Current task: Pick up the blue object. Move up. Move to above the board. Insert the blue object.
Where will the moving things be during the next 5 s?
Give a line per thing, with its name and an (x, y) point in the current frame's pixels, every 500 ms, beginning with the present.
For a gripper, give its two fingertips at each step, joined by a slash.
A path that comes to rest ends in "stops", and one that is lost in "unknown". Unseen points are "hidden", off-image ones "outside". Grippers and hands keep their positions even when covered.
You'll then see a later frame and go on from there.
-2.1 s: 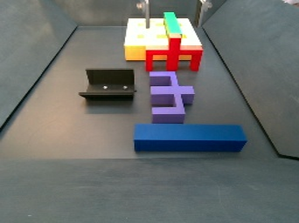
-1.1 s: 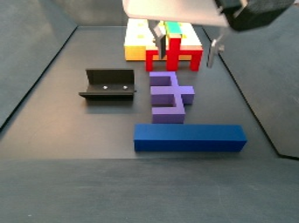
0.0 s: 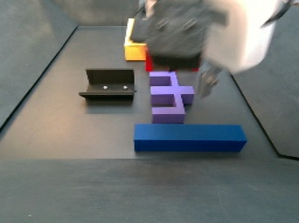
long blue block: (190, 137) (190, 137) (190, 137) (190, 137) (190, 138) (191, 139) (191, 140) (189, 137) (196, 104) (206, 63) hidden
gripper: (172, 70)/(201, 93) (167, 98)/(184, 126) (181, 105)/(194, 139) (181, 116)/(192, 149) (186, 117)/(197, 151) (191, 127)/(196, 143) (189, 126)/(194, 142) (188, 125)/(193, 140) (187, 115)/(192, 130) (202, 64)/(210, 78) outside

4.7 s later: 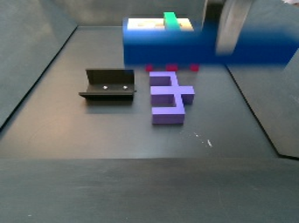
long blue block: (210, 47) hidden hidden hidden hidden hidden hidden hidden (152, 13) (152, 20) (152, 25)
gripper: (210, 29)/(221, 42) outside outside outside outside outside outside outside (144, 2)/(156, 2) (143, 14)/(155, 14) (145, 20)/(156, 20)

